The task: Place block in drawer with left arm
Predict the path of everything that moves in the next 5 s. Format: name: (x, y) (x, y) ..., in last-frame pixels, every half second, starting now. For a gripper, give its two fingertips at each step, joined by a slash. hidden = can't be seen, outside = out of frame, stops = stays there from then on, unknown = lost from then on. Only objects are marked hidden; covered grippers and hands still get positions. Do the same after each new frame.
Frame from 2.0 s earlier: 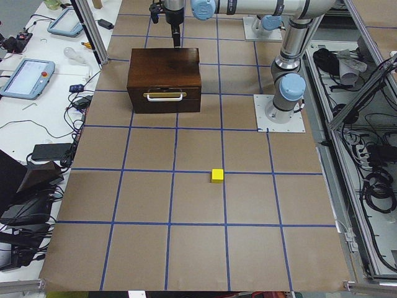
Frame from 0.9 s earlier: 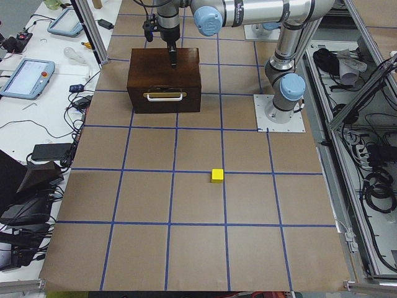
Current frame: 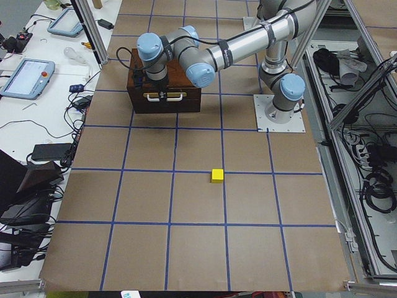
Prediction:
wooden drawer with white handle: (164, 92) (164, 92) (164, 92) (164, 92) (164, 92) (164, 92) (164, 92) (164, 94) (164, 98) (165, 102) (165, 106)
robot's left gripper: (165, 107)/(163, 90) (166, 111)/(165, 94) (167, 113)/(166, 96) (167, 113)/(167, 96) (168, 114)/(168, 97) (168, 115)/(168, 98) (169, 117)/(168, 100) (169, 120)/(168, 103) (169, 126)/(168, 109) (170, 132)/(168, 114) (171, 136)/(169, 118)

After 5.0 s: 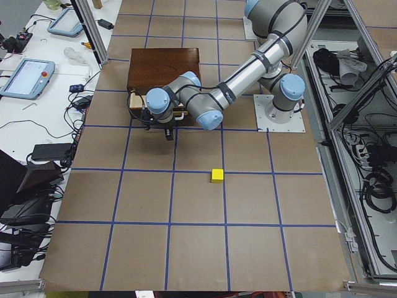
robot's left gripper: (171, 136)/(169, 118) (171, 137)/(169, 120) (172, 139)/(170, 121) (183, 153)/(187, 134) (200, 167)/(211, 151) (207, 175)/(223, 165) (207, 173)/(225, 169) (208, 174)/(226, 172) (208, 176)/(226, 174) (208, 177)/(225, 175) (210, 177)/(220, 176)

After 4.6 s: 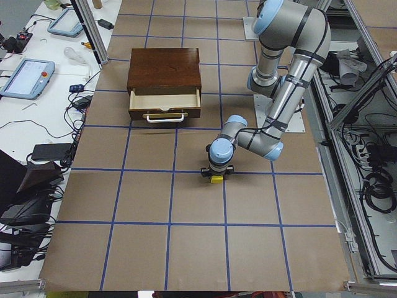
yellow block: (217, 176) (212, 172) (207, 168) (188, 138) (169, 103) (163, 93) (162, 94) (163, 98) (164, 103) stops
robot's left gripper: (207, 177)/(225, 175) (209, 177)/(220, 176) (205, 174)/(216, 173) (184, 143)/(196, 142) (161, 103)/(172, 101) (157, 94)/(168, 92) (158, 95)/(169, 94) (159, 99)/(170, 99) (160, 103)/(170, 103) (159, 105)/(171, 105) (156, 97)/(175, 96)

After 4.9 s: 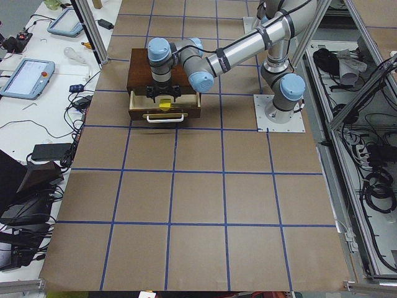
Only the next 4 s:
robot's left gripper: (156, 101)/(174, 100) (156, 87)/(175, 82) (157, 75)/(172, 65) (160, 69)/(170, 56) (167, 60)/(171, 48) (176, 51)/(176, 39) (182, 45)/(182, 33) (183, 43)/(185, 31) (183, 43)/(185, 31)

